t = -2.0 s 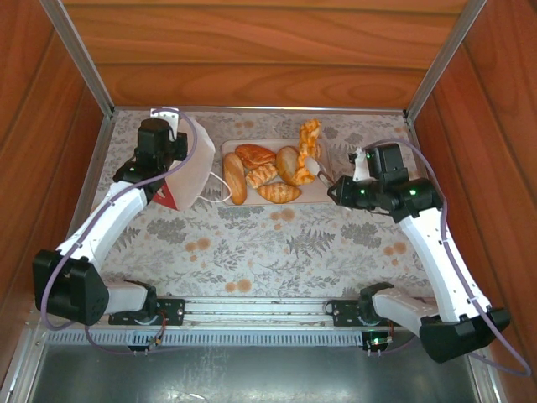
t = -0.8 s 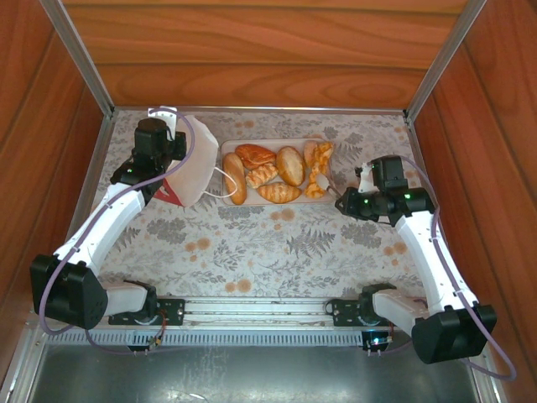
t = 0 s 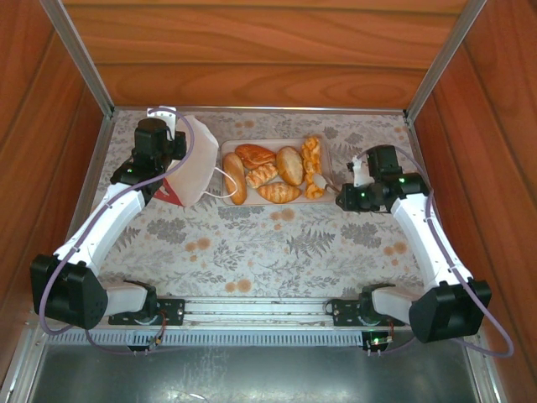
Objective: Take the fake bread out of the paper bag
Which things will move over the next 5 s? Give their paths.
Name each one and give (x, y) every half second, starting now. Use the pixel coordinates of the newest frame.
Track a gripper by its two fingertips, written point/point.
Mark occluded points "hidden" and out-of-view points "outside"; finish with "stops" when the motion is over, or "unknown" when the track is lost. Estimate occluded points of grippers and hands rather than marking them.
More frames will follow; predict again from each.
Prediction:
red and white paper bag: (182, 162) (182, 162) (182, 162) (183, 162) (184, 163) (185, 163) (188, 165) stops
metal tongs with white tips: (338, 191) (342, 189) (340, 189) (332, 185) (314, 174) (295, 164) (264, 166) (232, 179) (221, 178) (208, 175) (204, 173)
robot's left gripper: (173, 130)/(173, 130) (172, 129)/(172, 129) (172, 129)/(172, 129) (172, 129)/(172, 129) (172, 129)/(172, 129) (175, 131)/(176, 131) (182, 133)/(182, 133) (194, 136)/(194, 136) stops
robot's right gripper: (337, 201)/(344, 202) (340, 200)/(347, 200) (338, 200)/(345, 200) (335, 199)/(348, 200) (336, 186)/(350, 188) (326, 171)/(338, 175) (271, 180)/(279, 180) (237, 192)/(246, 191) (225, 191)/(236, 191) (210, 183)/(222, 184) (205, 181)/(217, 182)

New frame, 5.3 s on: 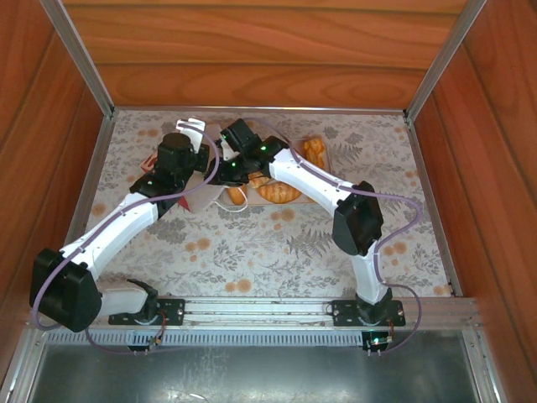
small yellow bread roll: hidden hidden hidden hidden hidden hidden hidden (201, 151) (246, 145) (260, 157) (254, 161)
metal tongs with white tips: (201, 171) (198, 174) (190, 176) (188, 174) (185, 171) (197, 169) (209, 166) (227, 164) (270, 162) (283, 172) (275, 173)
robot's left gripper: (198, 137)/(198, 137) (198, 140)/(198, 140) (203, 146)/(204, 146) (204, 146)/(204, 146) (201, 144)/(201, 144) (191, 141)/(191, 141) (182, 139)/(182, 139) (172, 133)/(172, 133) (166, 137)/(167, 137) (172, 135)/(172, 135) (176, 136)/(176, 136)
robot's right gripper: (205, 182)/(217, 183) (203, 185)/(214, 186) (196, 190)/(207, 190) (194, 188)/(206, 189) (194, 183)/(201, 184) (202, 185)/(209, 184) (212, 180)/(219, 179) (228, 172)/(235, 170) (280, 170)/(286, 170) (286, 183)/(292, 184) (275, 179)/(281, 181)

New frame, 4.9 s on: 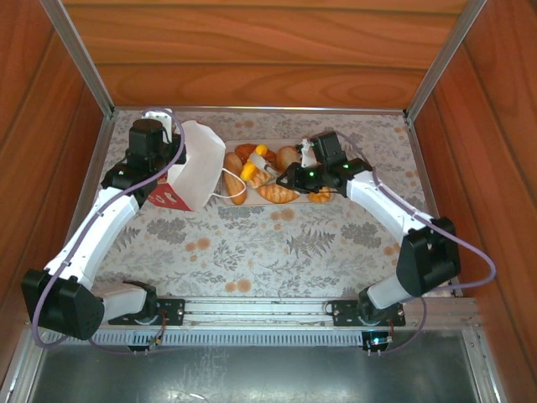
red and white paper bag: (186, 166) (187, 167) (188, 168) (190, 165) (190, 165) (191, 165) (192, 165) (192, 164) (192, 161) (187, 152) (181, 147)
small yellow bread roll: (254, 162) (251, 156) (253, 156) (265, 155) (260, 151) (257, 150) (257, 151) (263, 156) (263, 161) stops
metal tongs with white tips: (276, 175) (271, 167) (272, 168) (284, 169) (279, 165) (274, 165) (274, 167) (281, 173) (283, 180) (293, 179) (313, 174)
robot's left gripper: (175, 135)/(175, 135) (178, 136)/(178, 136) (179, 135)/(179, 135) (180, 133)/(180, 133) (181, 133)/(181, 133) (182, 134)/(182, 134) (182, 132)/(182, 132) (182, 132)/(182, 132) (181, 132)/(181, 132) (165, 120)/(165, 120) (152, 121)/(152, 121)
robot's right gripper: (278, 182)/(283, 184) (269, 171)/(275, 173) (273, 175)/(279, 177) (283, 176)/(289, 178) (279, 173)/(285, 175) (267, 172)/(275, 175) (272, 175)/(281, 178) (276, 188)/(286, 191) (280, 190)/(289, 194) (287, 188)/(297, 192) (310, 184)/(321, 187)

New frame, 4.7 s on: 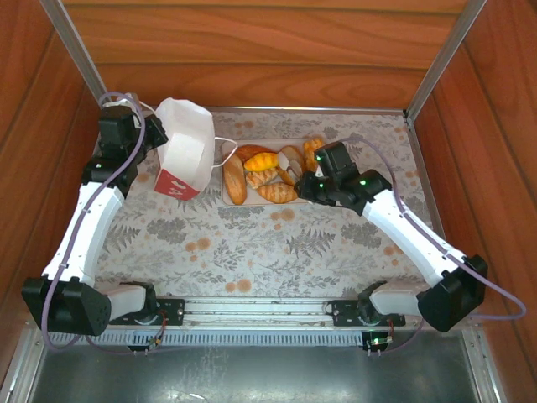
metal tongs with white tips: (299, 178) (323, 172) (336, 171) (350, 180) (360, 192) (353, 189) (352, 195) stops
robot's left gripper: (159, 121)/(159, 121) (150, 120)/(150, 120) (151, 126)/(151, 126) (147, 131)/(157, 121) (130, 127)/(150, 108) (114, 131)/(136, 112) (112, 134)/(135, 116) (97, 154)/(124, 135) (94, 203)/(122, 183) (107, 204)/(135, 188) (120, 190)/(149, 181)
robot's right gripper: (296, 187)/(306, 191) (317, 184)/(330, 188) (333, 181)/(346, 185) (349, 199)/(363, 204) (353, 203)/(366, 209) (348, 197)/(361, 201) (348, 212)/(362, 217) (347, 203)/(375, 214) (360, 192)/(388, 205) (357, 190)/(385, 200) (356, 181)/(385, 189)

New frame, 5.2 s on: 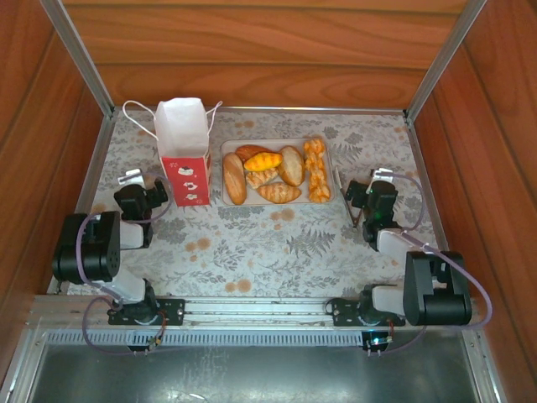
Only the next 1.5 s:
robot's left gripper: (128, 186)/(157, 179) (134, 177)/(164, 173) stops
robot's right gripper: (354, 180)/(383, 187) (344, 181)/(372, 185) (345, 175)/(373, 178) (345, 175)/(373, 178)

